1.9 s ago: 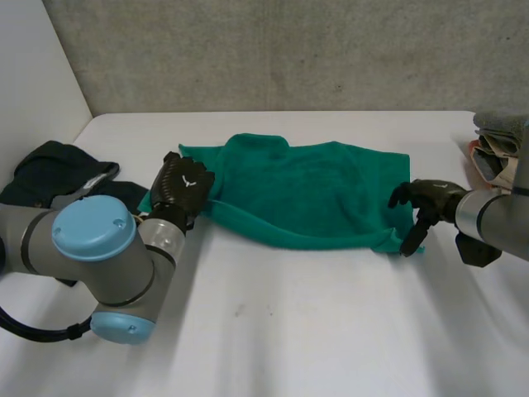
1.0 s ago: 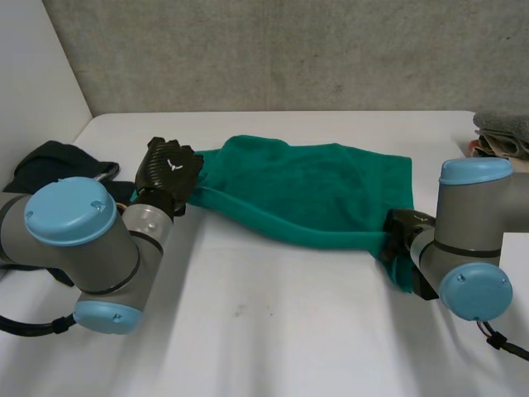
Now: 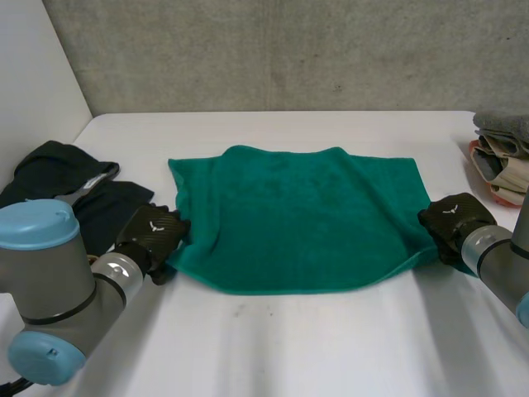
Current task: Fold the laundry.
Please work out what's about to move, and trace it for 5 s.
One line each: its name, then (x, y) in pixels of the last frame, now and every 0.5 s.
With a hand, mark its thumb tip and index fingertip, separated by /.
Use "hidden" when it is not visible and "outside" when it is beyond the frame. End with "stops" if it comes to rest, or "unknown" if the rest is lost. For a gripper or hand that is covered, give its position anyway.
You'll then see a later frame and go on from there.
green towel: (303, 220) (307, 231) (319, 238) (324, 222) (324, 218) (328, 216) (349, 224) (356, 230) (317, 228) (319, 228) (328, 229)
left robot hand: (175, 252)/(188, 227) (158, 266)/(171, 243) (153, 245)/(164, 223) (185, 192)/(196, 160) (190, 202)/(205, 150) (191, 211)/(210, 141) (175, 210)/(193, 135) (164, 210)/(181, 130) (181, 209)/(201, 127) (226, 208)/(253, 124) (225, 210)/(252, 125)
right robot hand: (438, 246)/(421, 219) (458, 269)/(438, 244) (475, 262)/(455, 241) (457, 211)/(442, 187) (460, 241)/(442, 201) (461, 257)/(442, 206) (459, 214)/(437, 173) (415, 190)/(391, 158) (279, 237)/(257, 206) (403, 265)/(387, 219) (371, 251)/(356, 217)

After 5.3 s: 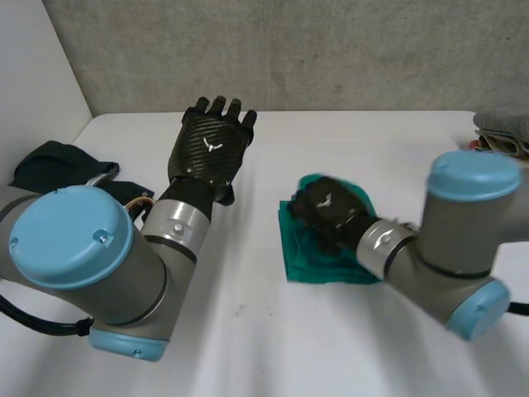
green towel: (332, 232) (333, 235) (331, 236) (330, 237) (330, 237) (376, 169) (453, 55) (498, 59) (512, 107) (512, 115) (508, 117)
left robot hand: (227, 201)/(252, 113) (299, 239)/(319, 165) (307, 266)/(327, 202) (296, 245)/(332, 174) (300, 231)/(349, 153) (294, 224)/(342, 145) (282, 208)/(326, 125) (280, 201)/(323, 116) (284, 204)/(329, 119) (290, 208)/(337, 122) (289, 214)/(338, 126)
right robot hand: (319, 245)/(292, 209) (364, 239)/(347, 184) (369, 250)/(350, 192) (354, 279)/(328, 214) (348, 283)/(325, 217) outside outside outside outside outside outside

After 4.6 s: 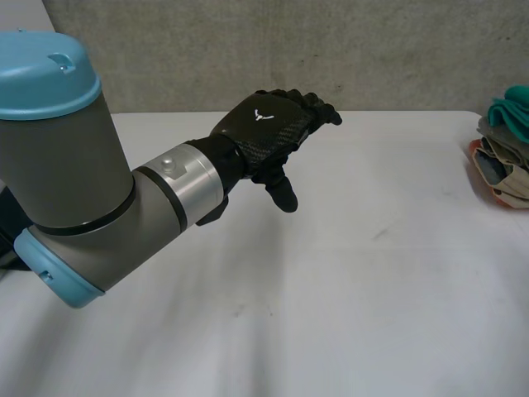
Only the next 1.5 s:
left robot hand: (292, 208)/(339, 122) (288, 216)/(337, 127) (118, 140)/(128, 50) (120, 166)/(133, 112)
right robot hand: outside outside (308, 181)/(277, 98) (323, 247)/(285, 175)

